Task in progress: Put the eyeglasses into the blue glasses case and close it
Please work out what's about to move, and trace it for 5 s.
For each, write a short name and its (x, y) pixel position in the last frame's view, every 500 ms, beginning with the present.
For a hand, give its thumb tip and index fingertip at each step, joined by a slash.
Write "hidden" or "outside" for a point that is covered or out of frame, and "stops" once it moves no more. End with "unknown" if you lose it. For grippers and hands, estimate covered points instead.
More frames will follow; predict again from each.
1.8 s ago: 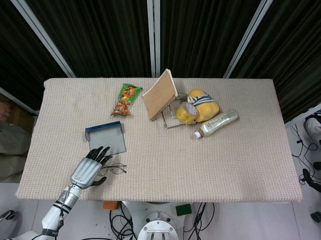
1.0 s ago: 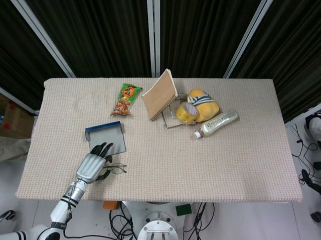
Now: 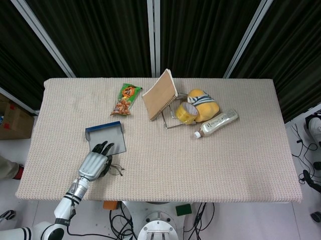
thin-framed eyeglasses: (109, 169) (110, 157) (111, 145) (109, 135) (105, 134) stops
five-fingered robot hand: (110, 166)/(110, 163) (109, 155)/(110, 152) (110, 142)/(110, 140) (107, 134)/(108, 131) (103, 132)/(103, 130) (101, 132)/(102, 129) (103, 133)/(103, 126) (110, 146)/(107, 135) (119, 152)/(109, 143) (118, 154)/(109, 143) (109, 152)/(108, 142)

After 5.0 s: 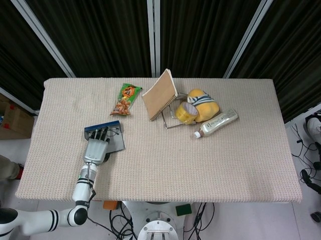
thin-framed eyeglasses: (104, 134) (108, 138) (110, 141) hidden hidden hidden hidden hidden hidden hidden hidden
blue glasses case: (104, 138) (108, 139) (110, 141) stops
five-fingered robot hand: (109, 152)/(108, 142) (104, 147)/(105, 140) (101, 146)/(103, 137) (105, 144)/(111, 129) (109, 142)/(118, 120) (104, 142)/(114, 116) (106, 144)/(120, 122) (108, 146)/(123, 130) (106, 148)/(120, 135) (100, 151)/(111, 136) (85, 157)/(86, 137)

